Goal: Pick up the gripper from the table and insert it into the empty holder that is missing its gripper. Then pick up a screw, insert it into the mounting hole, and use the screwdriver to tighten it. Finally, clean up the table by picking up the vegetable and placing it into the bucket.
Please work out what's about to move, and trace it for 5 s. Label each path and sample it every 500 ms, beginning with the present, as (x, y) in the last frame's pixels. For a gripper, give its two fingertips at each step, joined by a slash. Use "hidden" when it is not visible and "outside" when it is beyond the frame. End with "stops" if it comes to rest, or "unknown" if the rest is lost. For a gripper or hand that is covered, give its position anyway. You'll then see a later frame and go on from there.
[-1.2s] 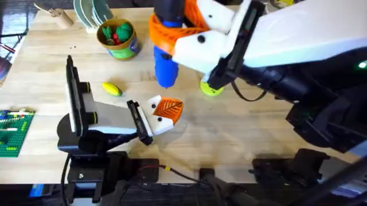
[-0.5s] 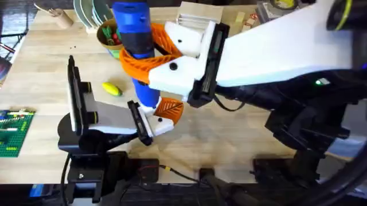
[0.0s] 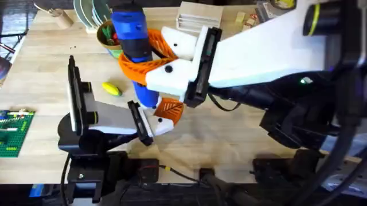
blue electric screwdriver: (136, 55) (136, 55) (137, 49) (138, 43) (150, 21) (196, 20) hidden (240, 51) (239, 52) stops
left gripper: (182, 102)/(183, 104) (183, 102)/(183, 104) (183, 103)/(184, 104) (183, 103)/(184, 105) (183, 103)/(184, 105) (183, 104)/(184, 105) (183, 104)/(184, 105) (183, 104)/(184, 105) (181, 100)/(186, 110) (178, 93)/(190, 119) (161, 75)/(184, 102)
right gripper: (120, 55)/(141, 30) (120, 54)/(141, 29) (119, 48)/(142, 22) (119, 41)/(143, 14) (130, 4)/(158, 0) (191, 18)/(205, 5) (242, 41)/(240, 25) (237, 51)/(235, 31) (233, 55)/(233, 34) (231, 54)/(232, 35) (230, 54)/(230, 37)

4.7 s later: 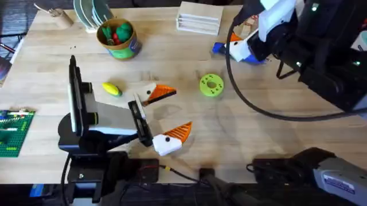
yellow toy corn: (112, 89) (112, 89) (112, 89) (112, 89) (112, 89) (113, 89) (111, 83) (100, 54) (101, 37) (107, 35) (113, 38)
left gripper: (176, 90)/(192, 122) (149, 69)/(172, 91) (115, 65)/(124, 73) (117, 70)/(100, 85) (119, 76)/(83, 95) (120, 81)/(95, 93) (118, 79)/(103, 85) (106, 49)/(92, 56) (105, 33)/(93, 39) (114, 31)/(98, 38) (122, 32)/(102, 41)

